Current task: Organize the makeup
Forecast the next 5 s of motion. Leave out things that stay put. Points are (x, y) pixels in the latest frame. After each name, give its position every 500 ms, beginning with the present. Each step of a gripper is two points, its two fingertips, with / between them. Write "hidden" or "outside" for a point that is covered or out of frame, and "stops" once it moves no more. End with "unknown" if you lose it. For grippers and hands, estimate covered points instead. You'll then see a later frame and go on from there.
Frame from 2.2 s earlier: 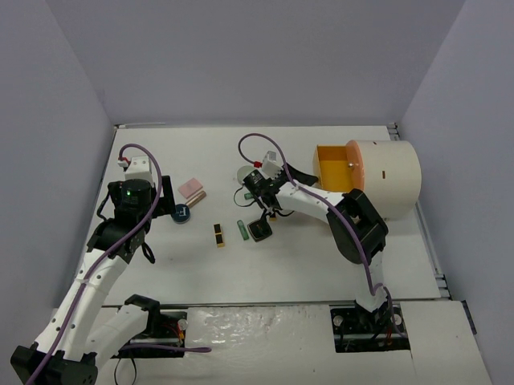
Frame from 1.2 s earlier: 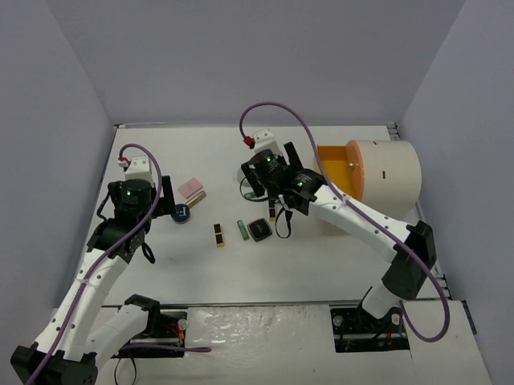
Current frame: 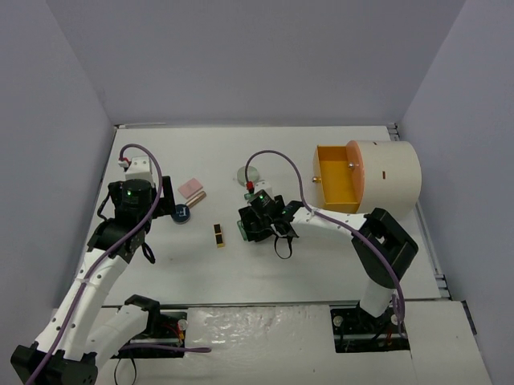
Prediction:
black square compact: (259, 229) (259, 229) (259, 229) (278, 199) (301, 160) (331, 163) (329, 164) (327, 164) (324, 164) (327, 164) (333, 172)
robot's right gripper: (250, 233)/(275, 224) (252, 236)/(273, 227) (250, 237)/(271, 228) (250, 232)/(267, 223) (285, 158)/(307, 154) (322, 163)/(343, 162) (321, 166)/(341, 165) (319, 165)/(340, 165) (309, 165)/(328, 164) (319, 163)/(339, 164) (318, 162)/(345, 165)

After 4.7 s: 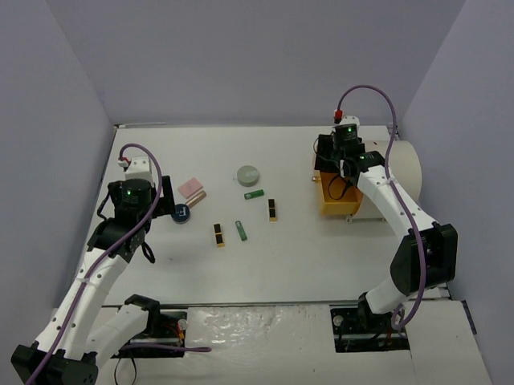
black square compact: (328, 164) (337, 176) (337, 177) (337, 177) (337, 177) (337, 177) (337, 177) hidden hidden (337, 177) (337, 177)
pale green round jar: (248, 175) (248, 175) (248, 175) (248, 175) (248, 175) (248, 175) (251, 174) (294, 153) (318, 158) (325, 161) (328, 161)
robot's right gripper: (321, 163)/(342, 164) (318, 163)/(345, 165) (287, 159)/(315, 153) (248, 173)/(274, 162) (236, 181)/(259, 169) (237, 185)/(256, 174) (239, 182)/(255, 173) (269, 139)/(293, 137) (307, 157)/(329, 165) (313, 159)/(334, 171) (318, 159)/(337, 172)

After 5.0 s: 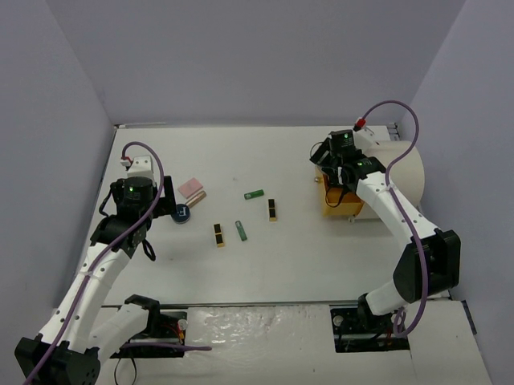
dark blue round compact: (181, 213) (181, 213) (181, 213) (181, 213) (181, 213) (181, 213) (179, 205) (177, 194) (222, 197) (242, 195) (244, 192)
robot's left gripper: (135, 202)/(168, 198) (135, 202)/(168, 198) (135, 202)/(168, 198) (140, 205)/(172, 201) (160, 214)/(188, 210) (167, 215)/(193, 210) (173, 216)/(190, 213) (175, 194)/(194, 194) (218, 188)/(233, 200) (238, 187)/(251, 203) (238, 184)/(251, 200)
robot's right gripper: (318, 159)/(337, 172) (320, 157)/(340, 173) (319, 154)/(342, 172) (296, 144)/(325, 154) (309, 159)/(341, 160) (309, 170)/(341, 168) (309, 171)/(341, 169) (295, 175)/(322, 170) (263, 170)/(281, 167) (240, 182)/(255, 178) (237, 187)/(247, 185)

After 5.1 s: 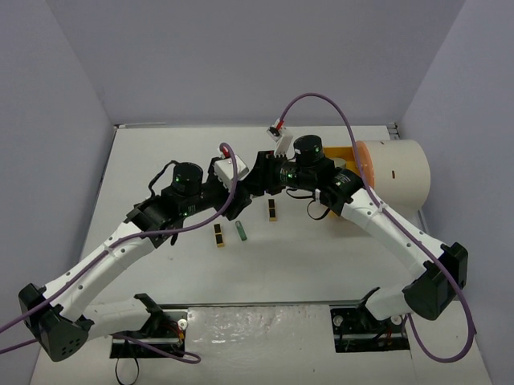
dark blue round compact: (244, 191) (256, 187) (312, 171) (343, 181) (344, 183) (339, 184) (337, 191) stops
robot's left gripper: (238, 184)/(251, 200) (233, 179)/(254, 203) (209, 176)/(236, 192) (171, 191)/(200, 195) (168, 193)/(198, 195) (169, 193)/(198, 195) (169, 193)/(199, 195) (170, 193)/(199, 195) (174, 198)/(202, 197) (180, 189)/(205, 181) (177, 197)/(199, 184)
robot's right gripper: (238, 187)/(246, 185) (246, 186)/(252, 184) (319, 162)/(327, 162) (346, 174)/(354, 175) (345, 179)/(353, 181) (336, 178)/(344, 179) (333, 178)/(350, 182) (333, 177)/(355, 183) (324, 159)/(352, 161) (322, 166)/(353, 166) (317, 176)/(345, 174)

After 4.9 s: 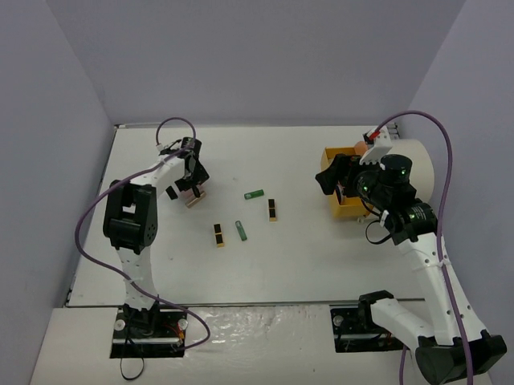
pink square compact: (190, 188) (190, 189) (190, 189) (189, 189) hidden hidden hidden (264, 189) (268, 189) (311, 183) hidden
robot's left gripper: (177, 197)/(199, 184) (180, 196)/(201, 182) (180, 195)/(200, 183) (180, 194)/(197, 184) (178, 168)/(200, 166) (234, 167)/(251, 185) (253, 178)/(266, 201) (257, 178)/(269, 201) (257, 178)/(269, 201) (234, 174)/(255, 199) (182, 174)/(212, 182)
robot's right gripper: (317, 176)/(346, 174) (316, 179)/(344, 176) (316, 180)/(344, 176) (316, 180)/(344, 176) (308, 178)/(333, 175) (290, 166)/(309, 164) (268, 179)/(281, 177) (261, 186)/(269, 185) (264, 184)/(267, 184) (315, 180)/(319, 180) (360, 175)/(364, 176)

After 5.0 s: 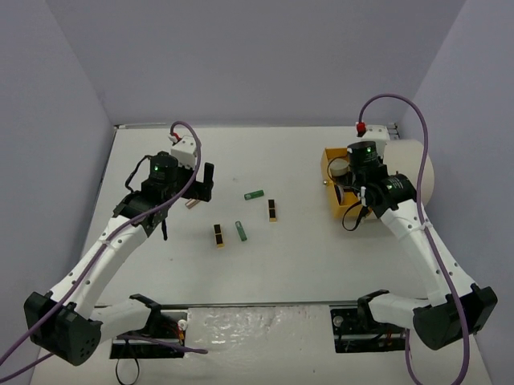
dark blue round compact: (339, 193) (339, 193) (339, 193) (339, 193) (339, 193) (338, 193) (338, 193) (344, 194) (355, 192) hidden hidden
pink square compact: hidden hidden hidden (354, 199) (354, 199) (354, 198) (353, 199) (358, 199) (365, 197) hidden hidden
yellow drawer: (347, 182) (347, 182) (347, 182) (347, 182) (347, 182) (346, 182) (346, 182) (351, 183) (363, 181) (370, 180) (371, 180)
robot's left gripper: (182, 174)/(212, 182) (175, 183)/(205, 188) (175, 183)/(205, 187) (178, 183)/(208, 188) (229, 179)/(254, 190) (281, 173)/(299, 188) (312, 178)/(320, 188) (325, 181)/(333, 191) (347, 171)/(352, 182) (351, 174)/(357, 184) (339, 174)/(349, 185)
robot's right gripper: (360, 175)/(364, 176) (353, 179)/(358, 178) (345, 183)/(357, 181) (344, 157)/(370, 158) (404, 141)/(435, 158) (410, 141)/(434, 162) (406, 137)/(428, 156) stops

